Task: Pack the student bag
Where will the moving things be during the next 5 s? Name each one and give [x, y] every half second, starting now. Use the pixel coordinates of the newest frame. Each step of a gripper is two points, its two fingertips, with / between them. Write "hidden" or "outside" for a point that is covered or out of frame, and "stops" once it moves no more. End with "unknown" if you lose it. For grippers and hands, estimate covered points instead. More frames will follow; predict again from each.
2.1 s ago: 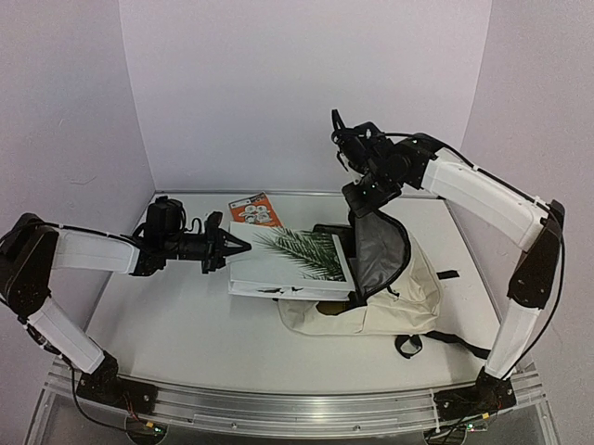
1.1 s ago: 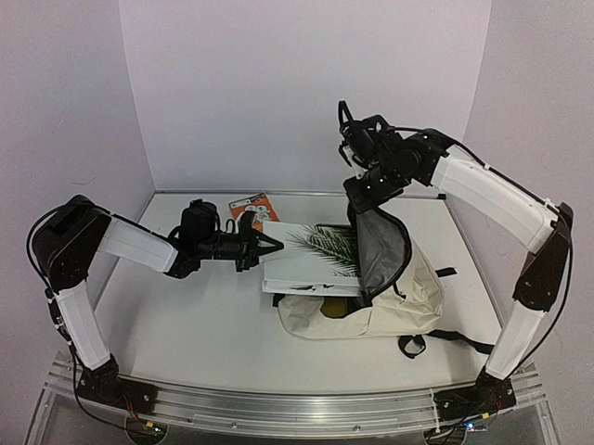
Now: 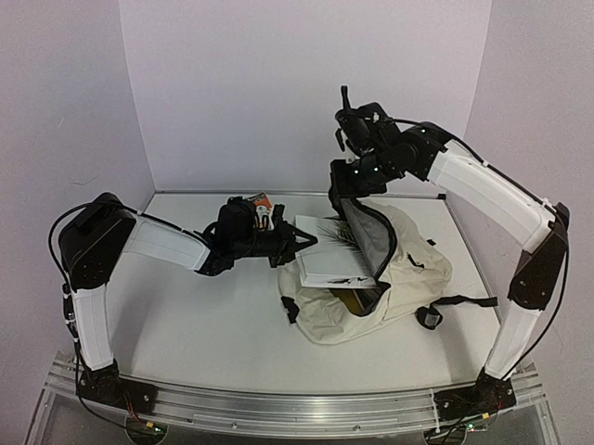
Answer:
white book with palm leaf cover: [347, 252] [342, 261] [336, 262] [338, 262] [342, 262] [347, 260] [346, 262] [344, 265] [344, 265] hidden hidden
cream backpack: [361, 272] [339, 270] [332, 270] [334, 269] [336, 269] [339, 269] [338, 271] stops
robot's left gripper: [314, 245]/[316, 242] [307, 266]/[316, 255] [286, 276]/[305, 261] [284, 286]/[299, 277] [302, 282]/[312, 276] [315, 283]/[326, 276] [252, 233]/[272, 217] [229, 239]/[248, 220] [225, 234]/[243, 215] [222, 233]/[239, 214] [223, 232]/[238, 216]
robot's right gripper: [337, 187]/[338, 187] [312, 177]/[312, 177] [312, 174]/[313, 174] [311, 175]/[312, 175] [310, 175]/[311, 175] [312, 176]/[312, 176] [342, 188]/[343, 188] [361, 209]/[373, 212] [348, 154]/[379, 164] [288, 168]/[312, 172] [268, 203]/[289, 206]

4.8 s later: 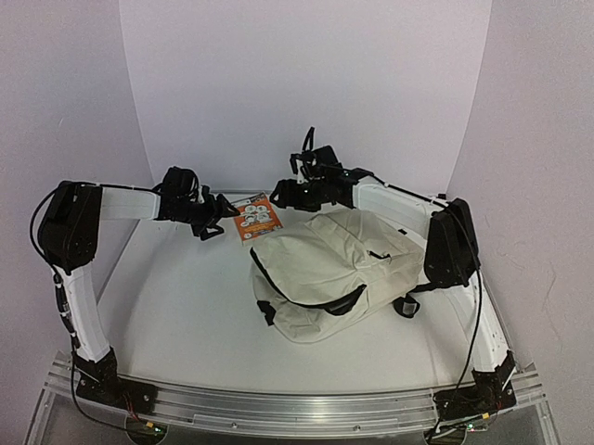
orange paperback book: [256, 218] [256, 218] [254, 218] [248, 219] [231, 236] [216, 253] [211, 283] [211, 289] [212, 289] [215, 287] [215, 282]
cream backpack: [334, 272] [334, 272] [334, 272] [334, 272] [331, 279] [331, 285] [339, 299] stops
robot's left gripper: [223, 230]/[238, 213] [226, 234]/[241, 219] [235, 234]/[247, 223] [231, 237]/[240, 229] [212, 258]/[222, 249] [199, 261]/[213, 248] [189, 275]/[208, 258] [171, 277]/[193, 257] [179, 299]/[197, 278] [190, 292]/[202, 276] [191, 285]/[201, 270]
robot's right gripper: [272, 199]/[292, 202] [272, 218]/[293, 223] [263, 220]/[281, 226] [254, 222]/[268, 225] [243, 243]/[252, 244] [237, 254]/[237, 254] [239, 280]/[240, 281] [233, 275]/[251, 274] [232, 284]/[251, 283] [227, 282]/[243, 284] [229, 278]/[241, 283]

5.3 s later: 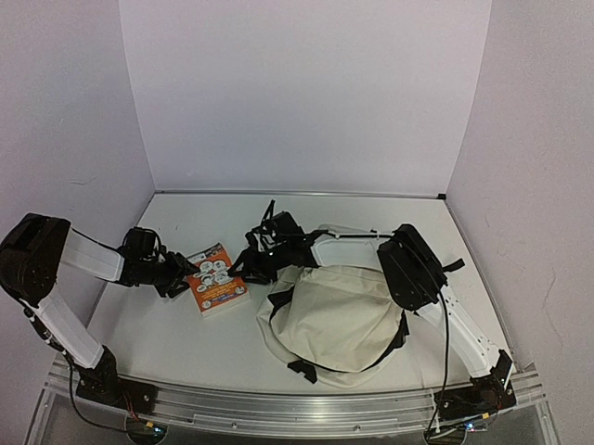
orange paperback book: [215, 279] [217, 279] [220, 270] [239, 218] [264, 208] [274, 247] [267, 252] [263, 258] [259, 262] [244, 255] [218, 236]
robot's left gripper: [190, 285]/[200, 270] [191, 283]/[200, 269] [192, 292]/[206, 273] [167, 230]/[187, 208] [199, 206]/[210, 193] [223, 236]/[237, 226] [226, 243]/[239, 236] [235, 237]/[239, 230] [236, 237]/[236, 234] [205, 227]/[207, 224] [183, 221]/[186, 215]
robot's right gripper: [229, 276]/[240, 281] [224, 272]/[233, 278] [219, 283]/[222, 285] [230, 220]/[233, 222] [258, 207]/[261, 208] [274, 245]/[277, 246] [271, 251]/[273, 251] [267, 257]/[268, 258] [267, 261]/[269, 261] [281, 238]/[306, 229] [268, 333]/[295, 294]

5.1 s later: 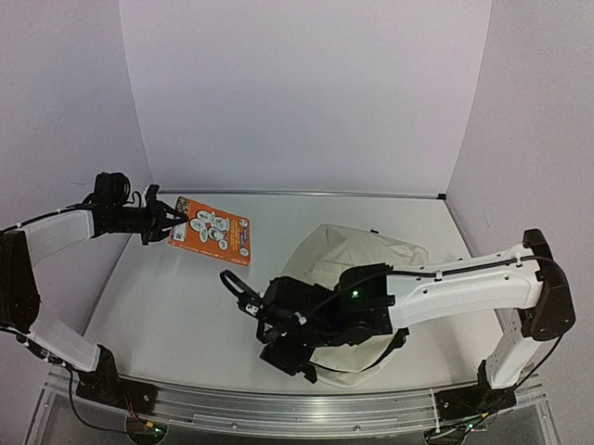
white book with palm leaf cover: hidden hidden [351, 304] [331, 290] [314, 279] [311, 280] [307, 281] [311, 278] [314, 278] stops
orange paperback book: [211, 231] [209, 230] [207, 231] [199, 225] [202, 226] [222, 238] [245, 250] [276, 252] [280, 260] [285, 263] [291, 264]
cream backpack: [342, 302] [342, 302] [340, 302] [324, 291] [309, 282] [306, 282] [301, 282] [304, 279] [309, 277] stops
robot's left gripper: [184, 224]/[187, 218] [182, 224]/[185, 218] [180, 225]/[183, 219] [169, 219]/[172, 213] [166, 218]/[168, 211] [197, 234]/[199, 227] [218, 246]/[221, 239] [255, 248]/[259, 242] [245, 270]/[260, 258] [238, 269]/[253, 260] [258, 270]/[265, 265]
robot's right gripper: [270, 353]/[294, 312] [294, 357]/[307, 324] [301, 321]/[301, 320] [275, 232]/[275, 232] [258, 210]/[258, 210] [266, 197]/[266, 197] [268, 193]/[269, 193] [270, 192]/[271, 192] [278, 188]/[278, 188] stops

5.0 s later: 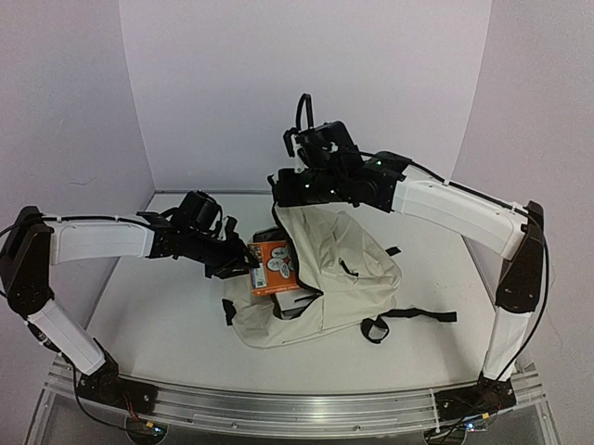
white book with palm leaf cover: [316, 277] [338, 263] [337, 252] [335, 240] [325, 243] stops
orange paperback book: [290, 265] [313, 255] [324, 245] [334, 236] [310, 235] [299, 235] stops
cream backpack: [312, 277] [331, 267] [328, 259] [324, 251] [316, 253] [312, 253] stops
robot's left gripper: [250, 270]/[258, 266] [283, 263]/[289, 259] [305, 254]/[310, 251] [309, 253]/[315, 250] [264, 241]/[271, 236] [252, 239]/[268, 231] [209, 231]/[230, 222] [240, 233]/[261, 225] [252, 229]/[265, 222] [258, 222]/[262, 220] [260, 221]/[260, 221]
robot's right gripper: [277, 189]/[277, 189] [286, 191]/[286, 191] [292, 184]/[293, 184] [293, 180]/[293, 180] [280, 183]/[281, 182] [253, 164]/[287, 164] [327, 165]/[362, 171] [349, 221]/[366, 229] [342, 251]/[351, 257] [338, 259]/[347, 265] [339, 263]/[347, 269]

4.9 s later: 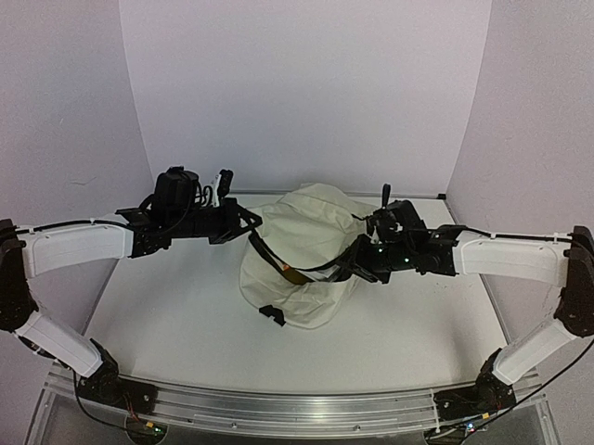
robot's left gripper: [260, 221]/[260, 221] [260, 222]/[260, 221] [262, 223]/[262, 223] [226, 217]/[246, 213] [276, 194]/[300, 199] [333, 231]/[352, 237] [338, 229]/[355, 231] [340, 229]/[355, 227] [292, 198]/[312, 192] [196, 234]/[222, 217] [220, 266]/[243, 248]
robot's right gripper: [338, 262]/[347, 268] [339, 267]/[346, 271] [340, 264]/[341, 265] [342, 262]/[342, 262] [343, 276]/[343, 277] [344, 286]/[344, 286] [326, 300]/[327, 300] [313, 304]/[313, 304] [328, 290]/[329, 290] [324, 293]/[324, 293] [322, 293]/[323, 294]

